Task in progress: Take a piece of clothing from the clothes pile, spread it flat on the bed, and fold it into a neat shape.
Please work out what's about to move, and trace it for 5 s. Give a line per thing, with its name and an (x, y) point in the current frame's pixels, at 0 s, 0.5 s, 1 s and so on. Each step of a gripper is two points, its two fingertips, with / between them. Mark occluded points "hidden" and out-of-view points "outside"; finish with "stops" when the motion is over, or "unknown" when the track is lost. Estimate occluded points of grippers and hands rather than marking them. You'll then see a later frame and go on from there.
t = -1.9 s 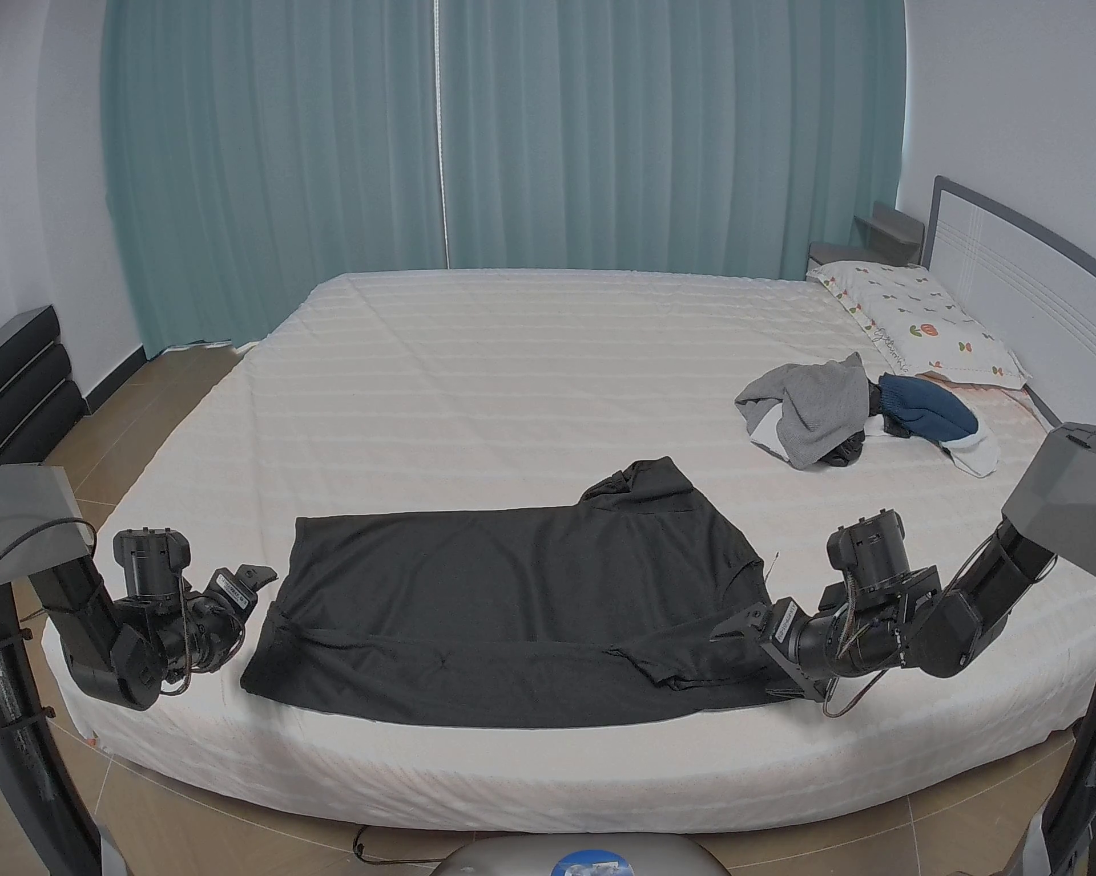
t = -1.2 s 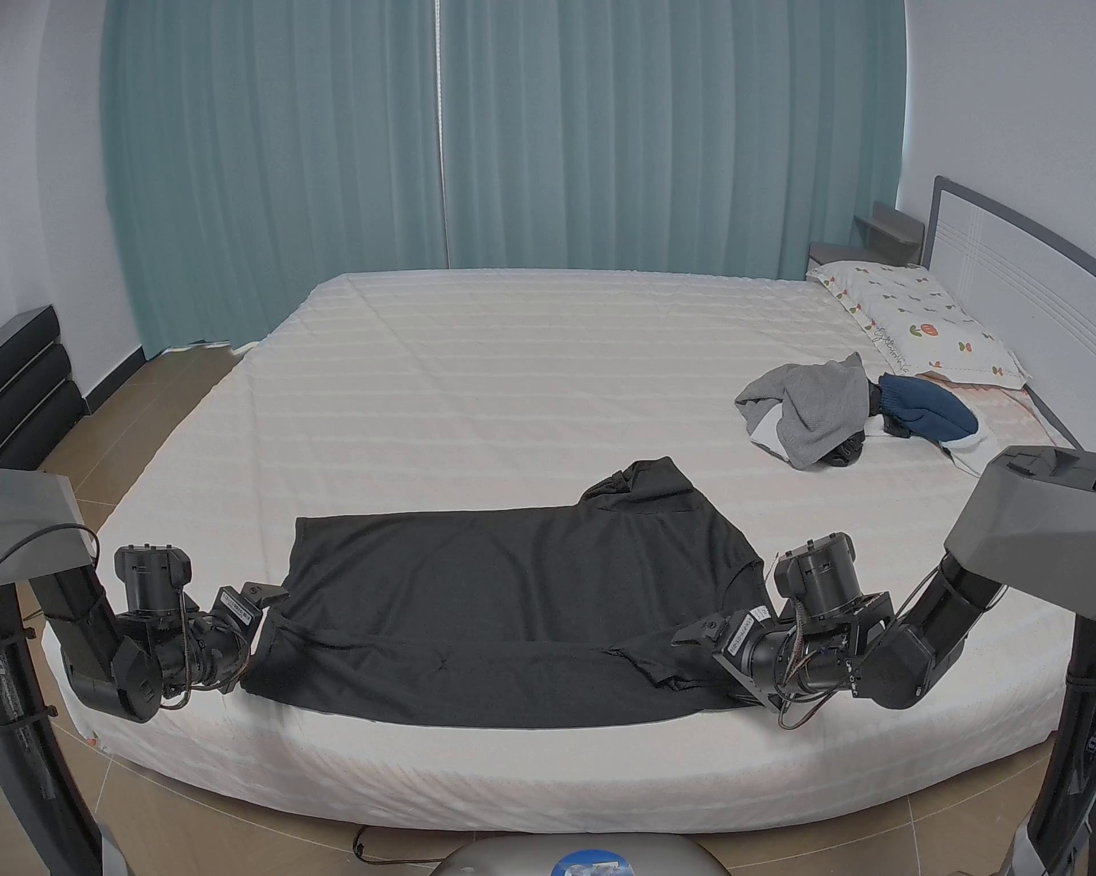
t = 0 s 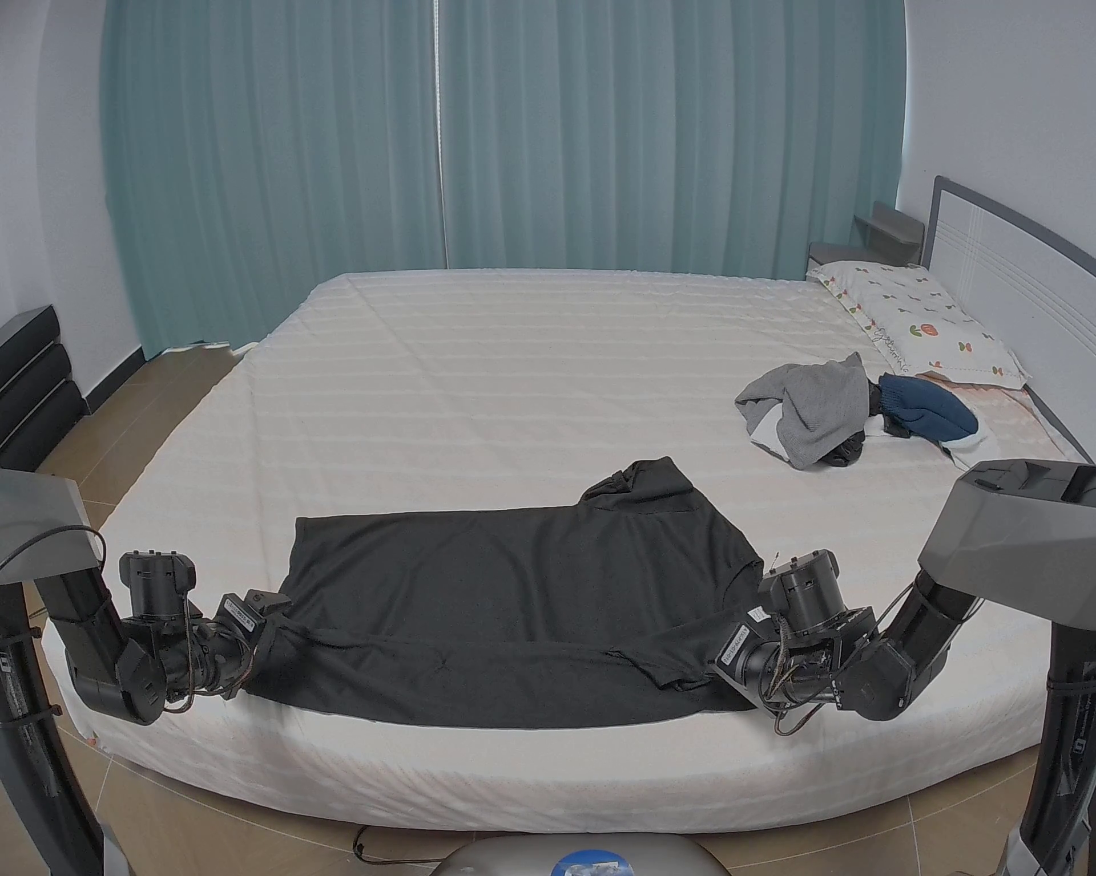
black T-shirt: (531, 611) (533, 611) (533, 611) (533, 611) (533, 611) (538, 611) (553, 612) (554, 620) (546, 633) stops
robot's left gripper: (259, 665)/(287, 603) (259, 666)/(287, 604) (259, 667)/(288, 606) (260, 668)/(288, 606) (260, 668)/(289, 607) (246, 649)/(274, 586) (243, 640)/(262, 572) (256, 653)/(280, 588) (260, 640)/(294, 584) (256, 627)/(305, 585) (263, 644)/(316, 610)
robot's right gripper: (711, 661)/(714, 664) (717, 657)/(720, 659) (693, 662)/(746, 703) (704, 593)/(756, 650) (684, 612)/(737, 660) (718, 594)/(763, 648) (736, 574)/(776, 631) (736, 573)/(776, 631) (736, 575)/(777, 632) (737, 579)/(778, 636) (738, 584)/(779, 640)

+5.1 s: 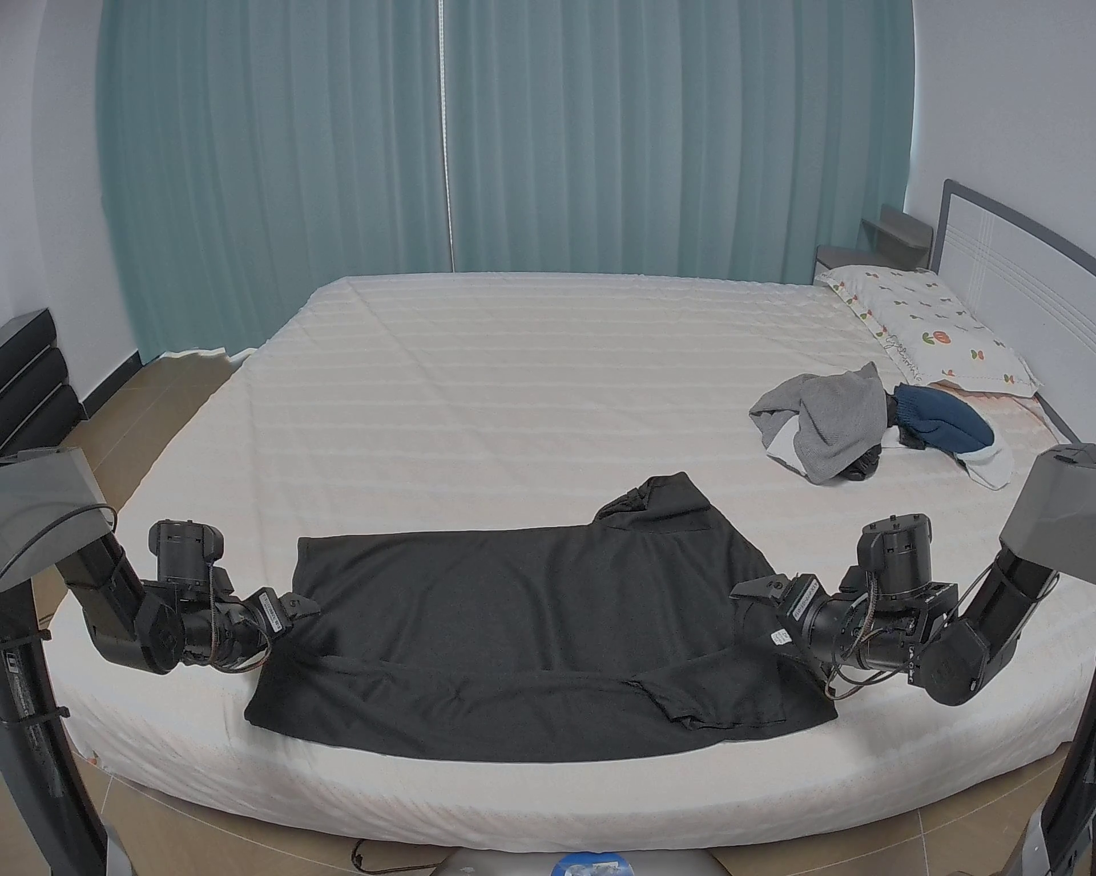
black T-shirt: (546, 637) (545, 635) (545, 635) (545, 635) (545, 635) (546, 635) (546, 635) (546, 635) (549, 635) (563, 637) (572, 650)
robot's left gripper: (265, 647)/(317, 613) (273, 645)/(276, 644) (260, 644)/(264, 643) (262, 647)/(265, 645) (262, 646)/(265, 645) (263, 645)/(266, 644) (266, 645)/(269, 643) (262, 650)/(282, 641) (239, 639)/(298, 607) (239, 630)/(297, 596) (247, 633)/(306, 599)
robot's right gripper: (738, 585)/(779, 640) (752, 578)/(790, 634) (754, 596)/(798, 642) (738, 607)/(785, 644) (761, 644)/(764, 646) (780, 626)/(783, 628) (786, 619)/(788, 621) (766, 608)/(798, 636) (768, 586)/(807, 630) stops

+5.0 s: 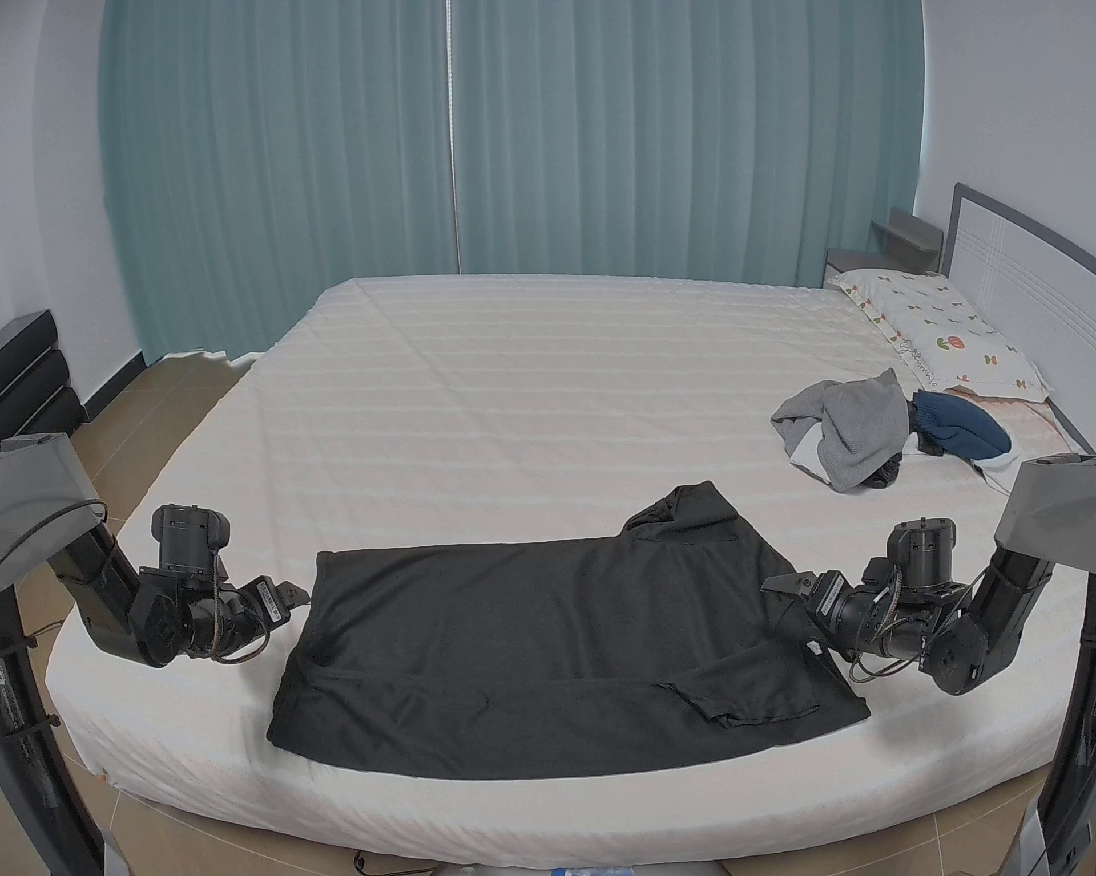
robot's left gripper: (247, 633)/(306, 599) (258, 604)/(310, 559) (296, 568)/(343, 524) (306, 585)/(351, 543) (308, 546)/(310, 544) (302, 548)/(305, 545) (296, 575)/(338, 532) (319, 572)/(336, 558) (320, 552)/(322, 549) (309, 554)/(311, 552) (310, 565)/(313, 562)
robot's right gripper: (769, 577)/(808, 622) (772, 567)/(806, 618) (777, 563)/(806, 619) (772, 570)/(800, 626) (770, 571)/(799, 627) (770, 573)/(799, 629) (764, 581)/(794, 635) (764, 585)/(793, 638) (766, 585)/(795, 639) (767, 582)/(799, 633) (765, 542)/(810, 578)

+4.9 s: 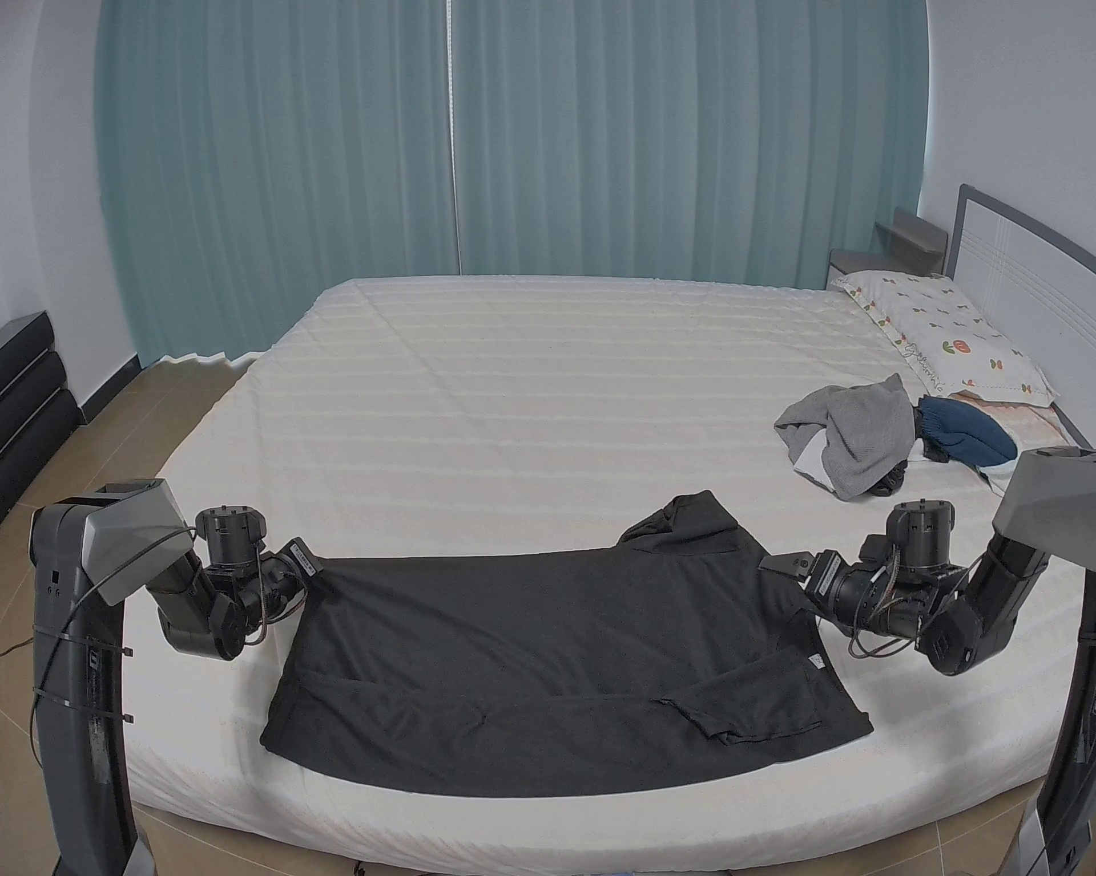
robot's left gripper: (310, 563)/(313, 561) (311, 570)/(313, 567) (311, 571)/(314, 569) (311, 569)/(314, 567) (308, 559)/(310, 557) (291, 534)/(293, 532) (287, 525)/(290, 522) (287, 530)/(290, 528) stops
robot's right gripper: (768, 553)/(809, 591) (740, 509)/(792, 529) (718, 517)/(768, 535) (735, 526)/(747, 532) (754, 523)/(757, 525) (776, 507)/(779, 509) (794, 486)/(797, 488) (797, 487)/(799, 490) (802, 504)/(805, 507) (802, 507)/(805, 510) (779, 503)/(782, 506)

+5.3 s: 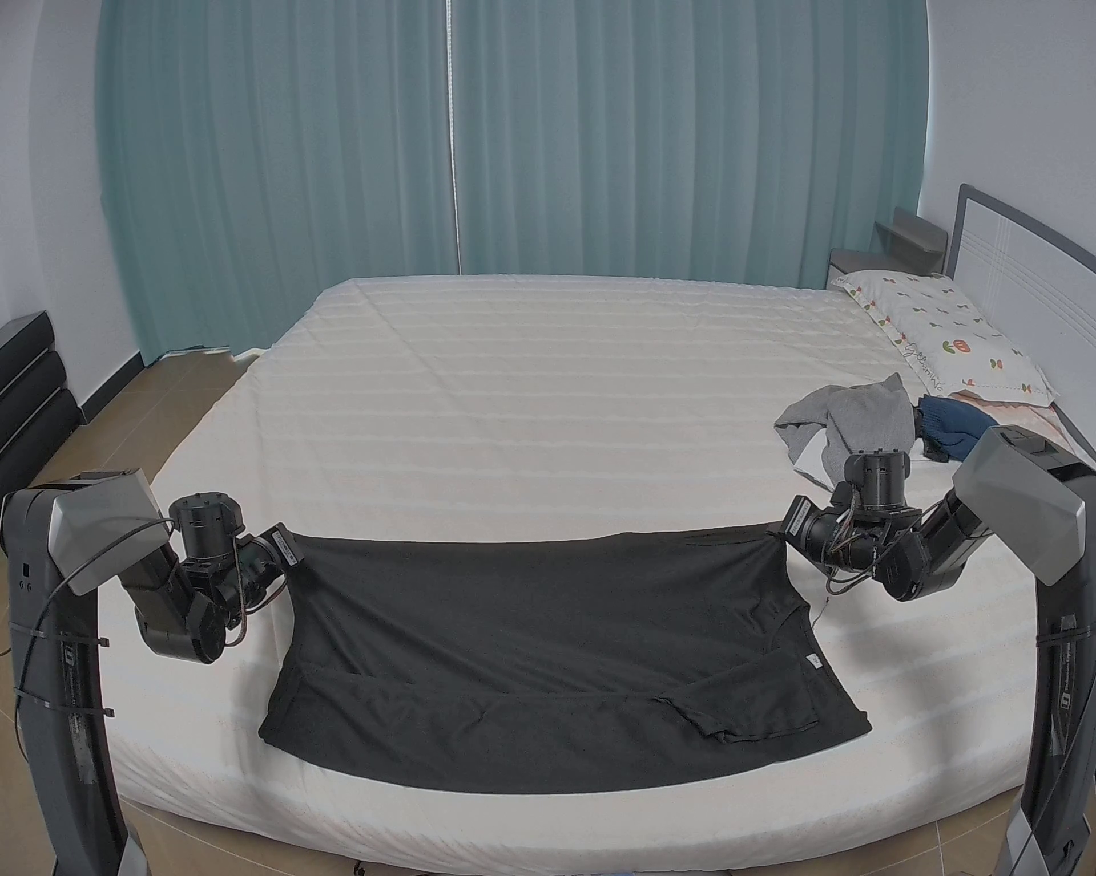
black T-shirt: (560, 659) (563, 671) (566, 683) stops
robot's left gripper: (286, 541)/(289, 539) (281, 552)/(284, 550) (272, 589)/(276, 588) (275, 646)/(278, 645) (239, 651)/(300, 635) (230, 620)/(282, 585) (255, 664)/(299, 617) (274, 664)/(315, 612) (280, 634)/(282, 631) (274, 609)/(277, 606) (276, 611)/(278, 608)
robot's right gripper: (774, 522)/(776, 524) (781, 533)/(784, 536) (796, 585)/(799, 586) (798, 638)/(801, 639) (782, 592)/(832, 618) (782, 553)/(824, 596) (790, 573)/(825, 629) (790, 576)/(826, 632) (766, 582)/(803, 642) (741, 601)/(783, 661) (732, 616)/(776, 674)

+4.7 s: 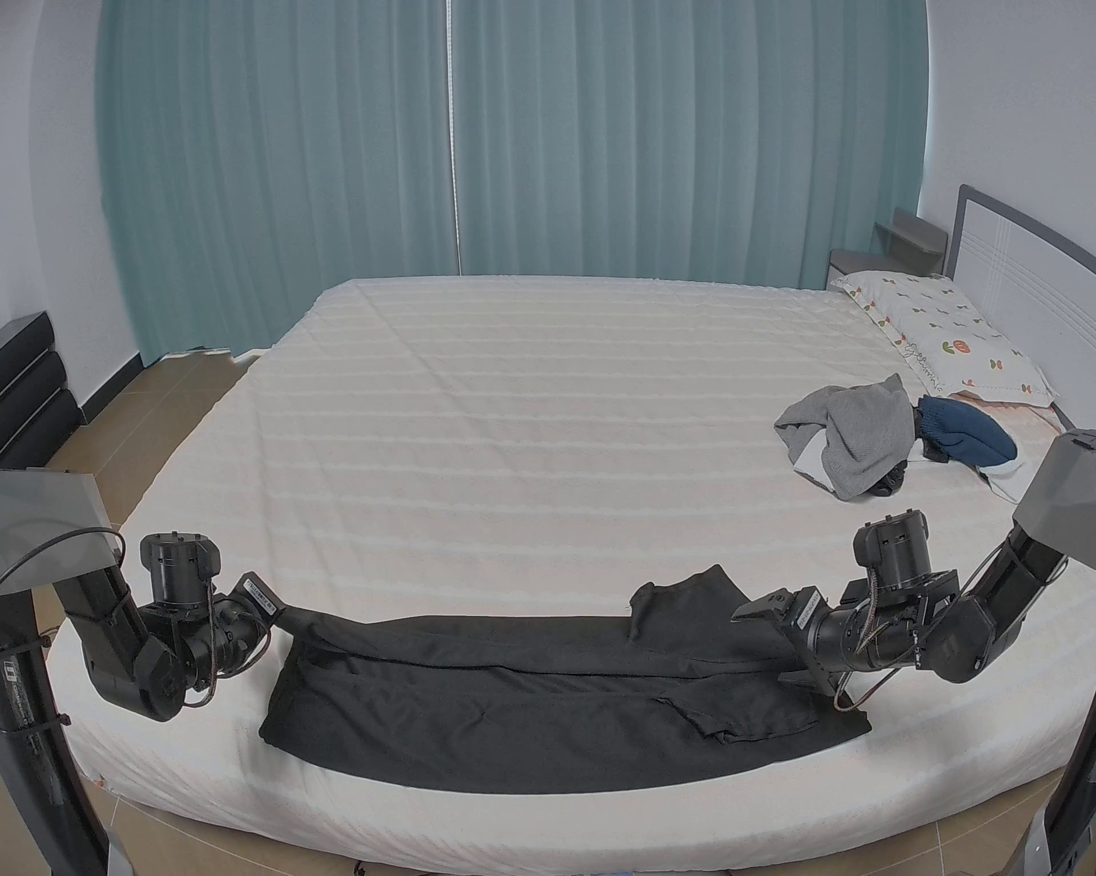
black T-shirt: (567, 691) (567, 691) (567, 691) (567, 689) (562, 655) (562, 676) (562, 650) (563, 683) (567, 694) stops
robot's left gripper: (275, 609)/(277, 606) (276, 610)/(278, 607) (276, 609)/(278, 606) (275, 599)/(278, 596) (272, 546)/(275, 543) (266, 571)/(269, 568) (270, 535)/(273, 533) (273, 599)/(276, 598) (273, 644)/(277, 643) (240, 654)/(302, 636) (252, 624)/(299, 580)
robot's right gripper: (735, 611)/(779, 670) (732, 615)/(778, 671) (746, 614)/(771, 652) (764, 613)/(767, 617) (782, 507)/(784, 511) (788, 560)/(790, 563) (777, 495)/(780, 498) (787, 574)/(790, 577) (781, 620)/(785, 622) (765, 575)/(817, 619) (780, 548)/(828, 600)

